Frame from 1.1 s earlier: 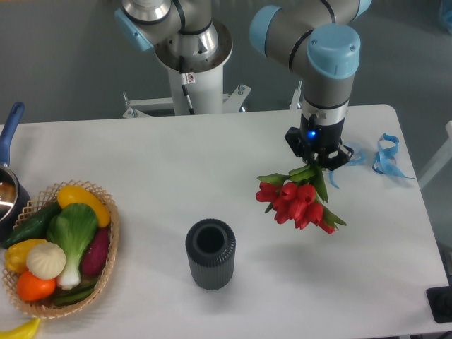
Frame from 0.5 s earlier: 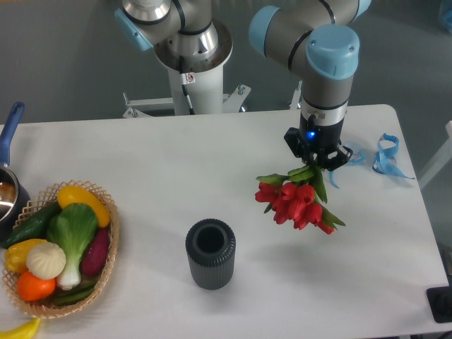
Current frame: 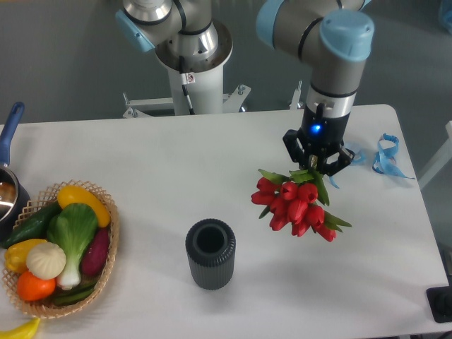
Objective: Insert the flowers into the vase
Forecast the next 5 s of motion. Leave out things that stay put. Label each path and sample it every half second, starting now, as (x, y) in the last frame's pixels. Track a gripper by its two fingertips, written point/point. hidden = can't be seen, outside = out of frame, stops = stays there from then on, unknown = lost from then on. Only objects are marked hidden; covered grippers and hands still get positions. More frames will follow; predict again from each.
red tulip bouquet: (299, 201) (306, 186) (301, 169) (283, 164) (266, 180) (248, 197) (237, 203) (229, 207) (222, 211) (222, 218) (220, 227)
gripper: (309, 181)/(308, 181) (305, 193)/(304, 193) (269, 188)/(268, 187) (260, 191)/(259, 190) (240, 217)/(239, 216) (225, 226)/(224, 224) (217, 228)/(215, 226) (216, 234)/(213, 231) (210, 234)/(207, 231) (213, 241)/(206, 233) (219, 249)/(204, 232)

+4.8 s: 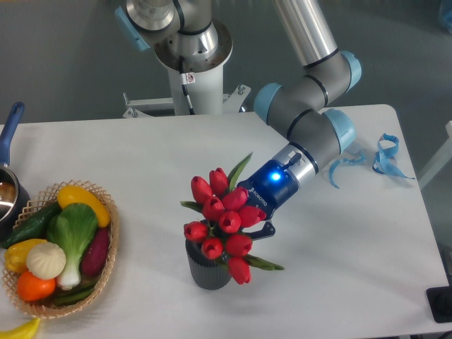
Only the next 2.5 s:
red tulip bouquet: (225, 224) (208, 234) (207, 234) (188, 231) (154, 225) (131, 221)
dark grey ribbed vase: (210, 254) (210, 254) (210, 254) (195, 252) (167, 248) (148, 246)
gripper: (216, 246)/(206, 235) (232, 256)/(201, 221) (242, 251)/(210, 216) (270, 224)/(233, 193) (296, 198)/(257, 179) (327, 170)/(287, 159)

